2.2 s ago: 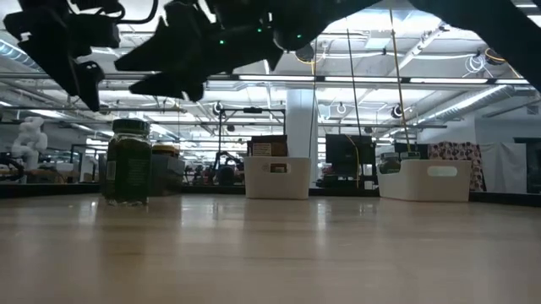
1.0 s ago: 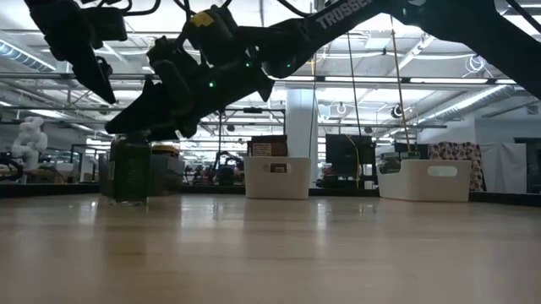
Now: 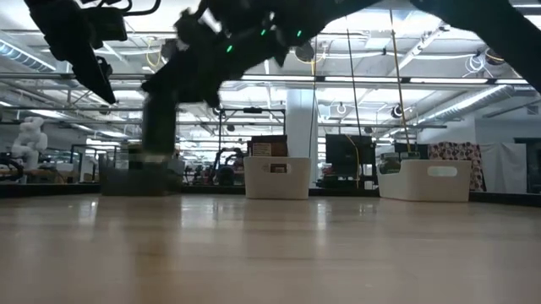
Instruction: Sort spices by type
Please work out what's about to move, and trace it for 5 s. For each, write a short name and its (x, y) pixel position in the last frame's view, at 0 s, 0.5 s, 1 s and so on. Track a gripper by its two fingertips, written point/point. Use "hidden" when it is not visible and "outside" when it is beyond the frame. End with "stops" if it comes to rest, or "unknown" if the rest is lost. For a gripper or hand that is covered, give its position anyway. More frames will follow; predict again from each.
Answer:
glass spice jar with green label: (160, 125) (260, 74) (358, 110) (398, 133) (405, 139) (403, 157) (399, 167) (396, 171) stops
robot's left gripper: (114, 103)/(102, 85) (132, 92)/(124, 70) (156, 76)/(157, 49) (173, 70)/(183, 42) (180, 78)/(189, 49) (180, 76)/(186, 44) (180, 76)/(186, 43) (181, 73)/(184, 38) (181, 72)/(183, 37) (162, 52)/outside (108, 24)/outside
robot's right gripper: (143, 100)/(150, 108) (243, 57)/(247, 65) (341, 96)/(346, 101) (384, 120)/(396, 122) (395, 128)/(409, 129) (392, 147)/(409, 147) (389, 157)/(406, 156) (385, 157)/(406, 157) (376, 133)/(396, 134) (306, 64)/(316, 81) (300, 35)/(306, 55)

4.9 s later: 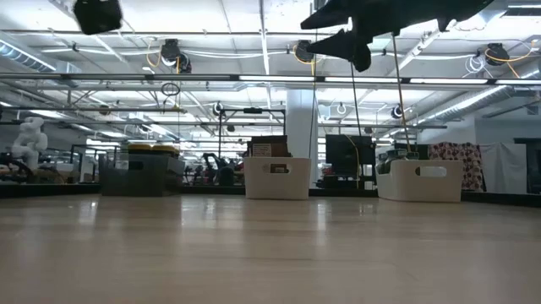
robot's left gripper: (121, 21)/outside (39, 41)/outside outside outside outside outside outside outside outside outside outside
robot's right gripper: (300, 36)/(306, 55) (300, 36)/(305, 53) (285, 23)/(291, 46) (243, 8)/(251, 28) outside/(204, 3) outside outside outside outside outside outside

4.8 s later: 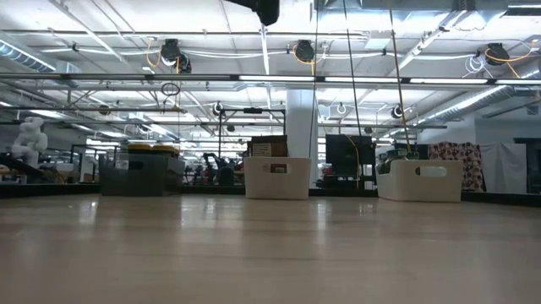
glass spice jar with green label: hidden (53, 129) (185, 123) (209, 138) (232, 153) (256, 167) (256, 167) (256, 167) (256, 167) (256, 167) (257, 160)
robot's left gripper: outside (36, 108)/outside (181, 118)/(167, 105) (232, 150)/(232, 140) (247, 145)/(247, 133) (249, 132)/(249, 112) (193, 116)/(190, 102) (156, 123)/(161, 105) stops
robot's right gripper: outside outside/(261, 15) (303, 27)/(310, 45) (282, 66)/(291, 82) (276, 65)/(286, 84) (275, 62)/(284, 82) (251, 67)/(261, 87) (236, 116)/(250, 130) (234, 139)/(249, 150) (238, 144)/(253, 153) (242, 148)/(253, 155)

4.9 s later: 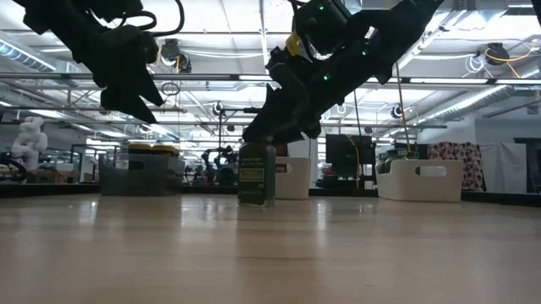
glass spice jar with green label: (257, 167) (258, 141) (333, 83) (400, 91) (426, 114) (430, 133) (428, 153) (426, 162) (425, 164) (419, 170) (418, 172)
robot's right gripper: (241, 148)/(254, 155) (243, 128)/(253, 137) (321, 59)/(331, 68) (389, 78)/(404, 82) (411, 107)/(429, 105) (419, 130)/(438, 129) (419, 142)/(439, 144) (416, 150)/(436, 151) (413, 148)/(432, 148) (407, 157)/(427, 157) (404, 158)/(427, 157)

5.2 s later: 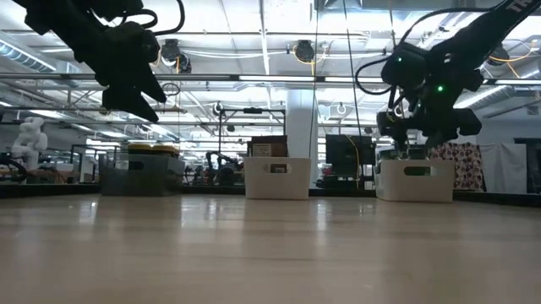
robot's right gripper: (401, 155)/(427, 155) (396, 122)/(420, 126) (359, 83)/(378, 94) (318, 124)/(341, 136) (328, 183)/(343, 190) (353, 197)/(354, 197) (384, 207)/(384, 207) (404, 210)/(404, 210) (424, 209)/(424, 209) (438, 208)/(438, 208) (442, 209)/(442, 209)

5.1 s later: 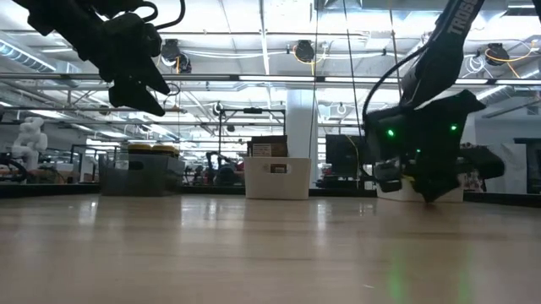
robot's left gripper: (164, 114)/(167, 93) (188, 78)/(186, 45) (173, 13)/outside (144, 46)/(134, 10) (152, 94)/(146, 60) (152, 97)/(148, 63) (137, 99)/(135, 67) (136, 102)/(135, 71) (148, 102)/(142, 73) (149, 103)/(143, 85) (150, 101)/(143, 89)
robot's right gripper: (431, 211)/(431, 211) (281, 156)/(281, 156) (217, 21)/(217, 21) (283, 45)/(283, 45) (336, 83)/(336, 83) (370, 100)/(370, 100) (380, 118)/(380, 118) (386, 142)/(386, 142) (394, 166)/(394, 166) (389, 157)/(389, 157) (393, 166)/(393, 166)

